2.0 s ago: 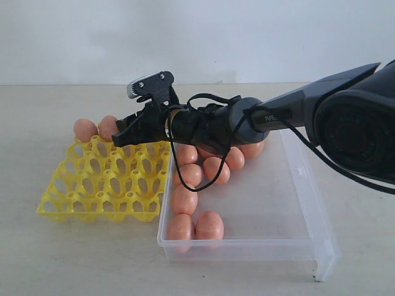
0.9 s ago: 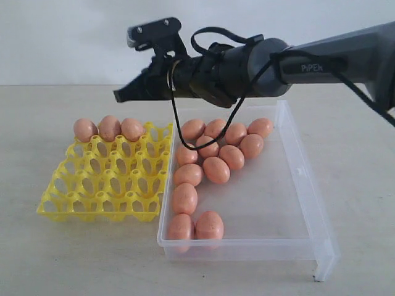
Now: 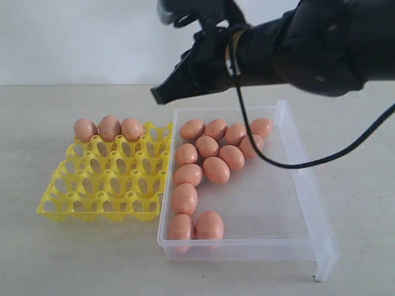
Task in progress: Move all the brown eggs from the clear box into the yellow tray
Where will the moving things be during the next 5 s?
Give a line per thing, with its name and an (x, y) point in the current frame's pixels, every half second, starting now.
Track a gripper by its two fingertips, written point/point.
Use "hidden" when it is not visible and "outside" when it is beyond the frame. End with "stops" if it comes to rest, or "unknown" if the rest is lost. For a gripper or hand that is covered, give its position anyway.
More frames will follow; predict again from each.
brown egg: (209, 227) (209, 227) (209, 227) (209, 227) (210, 228) (212, 229) (214, 226) (214, 222) (215, 174) hidden (151, 77)
robot's right gripper: (179, 71)/(179, 71) (255, 99)/(255, 99) (258, 120)/(258, 120) (218, 186)/(244, 176) (199, 214)/(234, 212) (183, 205)/(219, 208) (196, 229)/(231, 225) (197, 229)/(226, 227) (198, 176)/(226, 174) (126, 130)/(157, 124) (123, 78)/(151, 76)

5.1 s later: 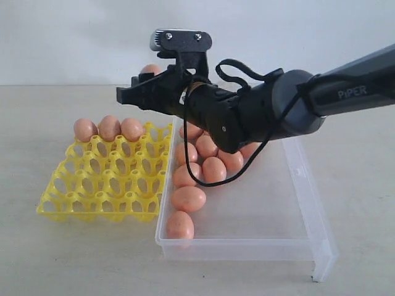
brown egg: (151, 77) (153, 89) (156, 100) (154, 118) (153, 117) (154, 118) (156, 119) (157, 120) hidden (159, 129) (159, 129)
brown egg: (188, 199) (188, 198) (188, 197) (189, 197) (189, 197) (192, 197) (195, 198) stops
brown egg: (180, 228) (180, 228) (180, 228) (180, 227) (181, 226) (183, 225) (185, 224) stops
clear plastic box: (242, 188) (242, 188) (242, 188) (242, 188) (243, 188) (246, 188) (251, 189) stops
robot's right gripper: (134, 81)/(161, 80) (151, 98)/(171, 94) (143, 95)/(162, 92) (145, 126)/(164, 119) (143, 126)/(162, 119) (151, 126)/(169, 117) (150, 128)/(168, 118) (146, 130)/(169, 117) (146, 131)/(171, 117) (150, 75)/(165, 70) (196, 88)/(196, 88)

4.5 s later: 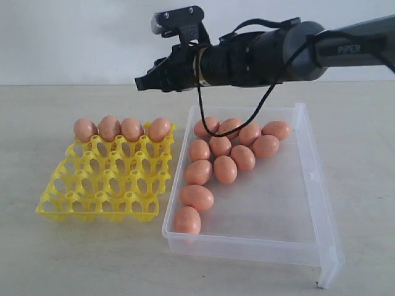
robot's right gripper: (150, 75)/(165, 70) (196, 88)/(196, 88) (281, 44)/(282, 44) (258, 146)/(258, 146) (197, 174)/(206, 155) (184, 190)/(194, 171) (193, 209)/(203, 190) (188, 208)/(200, 190) (200, 199)/(216, 182) (197, 139)/(221, 126) (97, 14)/(139, 9)

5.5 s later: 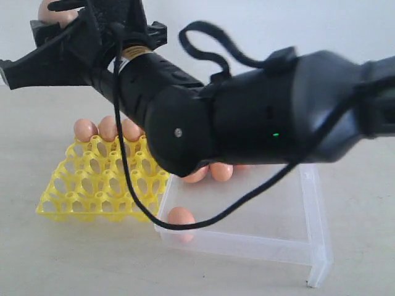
brown egg: (57, 14) (46, 67) (39, 112) (52, 122) (65, 132) (71, 136) (72, 142) (73, 142) (77, 141) stops
robot's right gripper: (31, 30)/(75, 20) (13, 60)/(48, 59) (31, 135)/(57, 126) (64, 132)/(88, 121) (57, 141)/(79, 128) (64, 146)/(86, 134) (64, 147)/(87, 133) (64, 147)/(88, 133) (66, 126)/(91, 113) (89, 99)/(89, 99) (85, 75)/(85, 75)

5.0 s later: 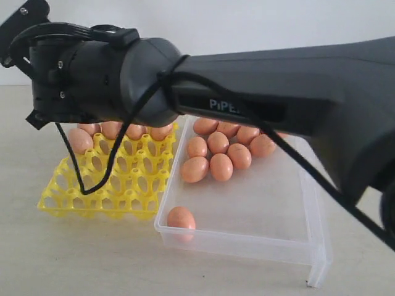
brown egg: (181, 224) (181, 224) (181, 224) (179, 225) (178, 225) (180, 219) (183, 188) (121, 92) (85, 73) (98, 120) (100, 115)
clear plastic box: (246, 187) (246, 187) (246, 187) (245, 188) (243, 189) (240, 189) (237, 187) stops
robot's right gripper: (85, 75)/(85, 75) (151, 38)/(151, 37) (256, 164)/(256, 164) (179, 188)/(208, 186) (168, 219)/(198, 215) (163, 225)/(193, 222) (165, 181)/(192, 179) (84, 101)/(119, 92) (42, 64)/(73, 68) (85, 119)/(107, 114) (91, 117)/(112, 111)

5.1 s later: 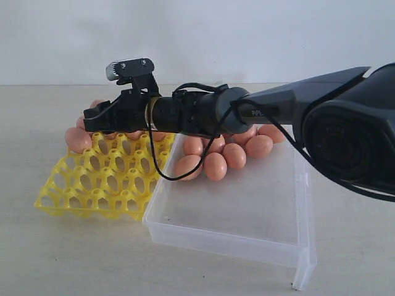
brown egg: (100, 113) (98, 132) (100, 139) (101, 140) stops
robot's right gripper: (88, 113)/(110, 107) (87, 138)/(107, 128) (87, 139)/(109, 127) (83, 115)/(107, 104) (131, 57)/(132, 57) (239, 62)/(240, 62) (228, 114)/(228, 114) (220, 136)/(221, 135) (208, 155)/(233, 144) (205, 161)/(232, 153) (204, 168)/(228, 164)

